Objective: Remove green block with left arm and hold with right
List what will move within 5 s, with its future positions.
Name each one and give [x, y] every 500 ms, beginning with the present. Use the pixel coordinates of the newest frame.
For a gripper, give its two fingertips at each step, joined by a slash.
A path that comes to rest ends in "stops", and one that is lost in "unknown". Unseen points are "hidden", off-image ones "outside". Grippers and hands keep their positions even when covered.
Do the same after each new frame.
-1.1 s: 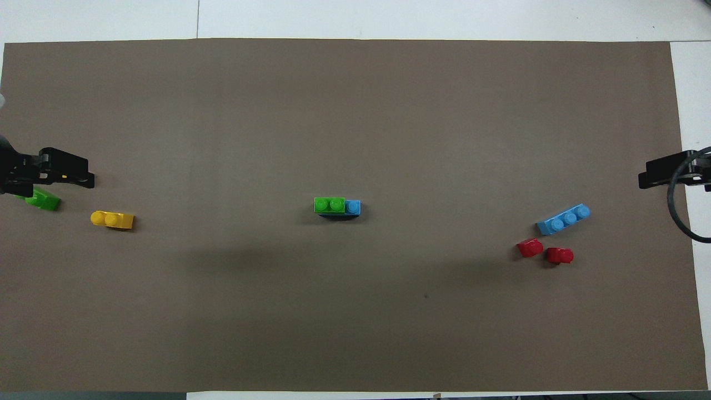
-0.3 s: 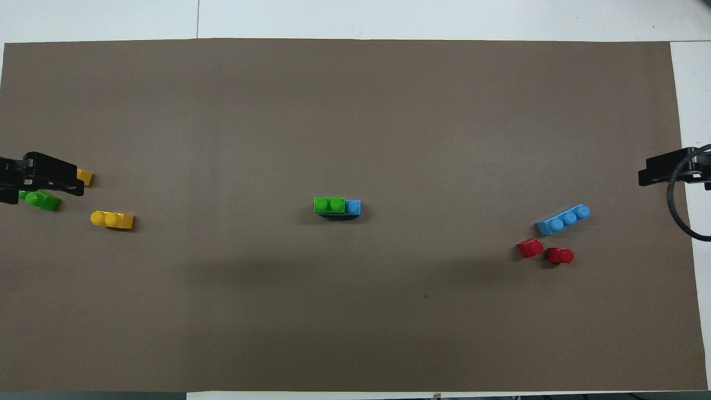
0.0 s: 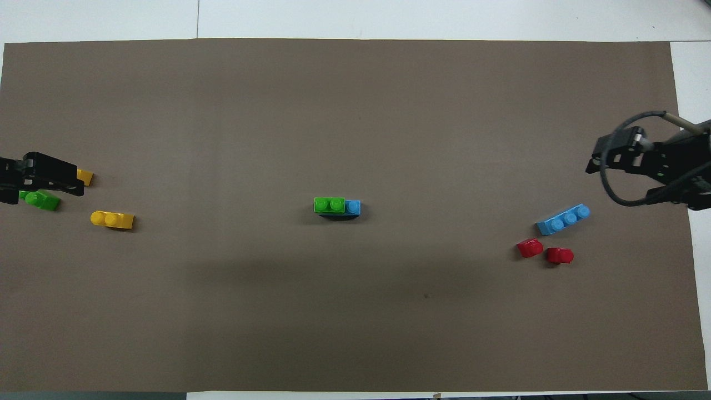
robot's left gripper: [77, 187]/[15, 196] [80, 185]/[18, 195] [109, 191]/[49, 210] [188, 176]/[147, 217] [241, 176]/[225, 228] [271, 178]/[267, 228] [289, 179]/[291, 225] [310, 183]/[314, 227] [319, 187]/[325, 228] [320, 190]/[325, 224] [322, 200]/[324, 215]
robot's right gripper: [647, 195]/[592, 167] [504, 228]/[476, 180] [449, 225]/[437, 178] [404, 220]/[400, 175] [384, 224]/[382, 181] [370, 230]/[369, 189] [359, 231]/[360, 192] [352, 231]/[353, 197] [349, 219]/[349, 205] stops

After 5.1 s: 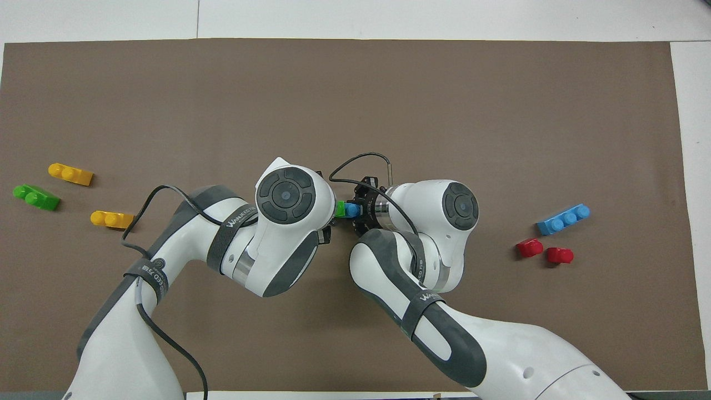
green block: [331, 208] [297, 199] [225, 184] [158, 174] [131, 167] [137, 158] [140, 153] stops
blue block: [341, 210] [344, 201] [393, 180] [478, 163] [511, 171] [512, 179] stops
robot's left gripper: [322, 200]/[324, 215] [291, 189]/[292, 205] [217, 172]/[217, 189] [140, 163]/[137, 180] [121, 156]/[116, 171] [132, 147]/[127, 160] [137, 140]/[128, 159] [134, 123]/[107, 154] [111, 130]/[67, 152] [91, 170]/[32, 177] [73, 189]/[10, 193]
robot's right gripper: [351, 217]/[350, 203] [350, 213]/[349, 199] [399, 183]/[397, 168] [501, 166]/[497, 152] [518, 179]/[515, 165] [524, 186]/[516, 159] [548, 174]/[531, 135] [582, 182]/[540, 154] [658, 186]/[597, 182] [675, 183]/[613, 184] [676, 183]/[614, 184]

